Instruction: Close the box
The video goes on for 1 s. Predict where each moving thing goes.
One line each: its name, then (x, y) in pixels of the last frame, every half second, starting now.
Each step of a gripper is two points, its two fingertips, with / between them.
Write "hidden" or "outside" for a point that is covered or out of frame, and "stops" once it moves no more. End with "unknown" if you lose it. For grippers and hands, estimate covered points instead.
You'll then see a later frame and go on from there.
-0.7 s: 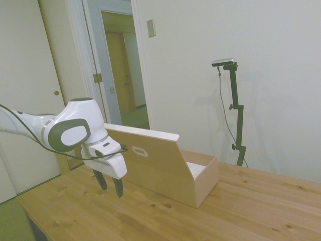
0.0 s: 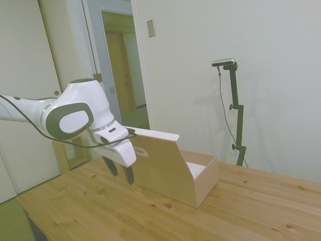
gripper: (132, 179)/(118, 171) (147, 155)/(132, 148) (169, 145)/(153, 139)

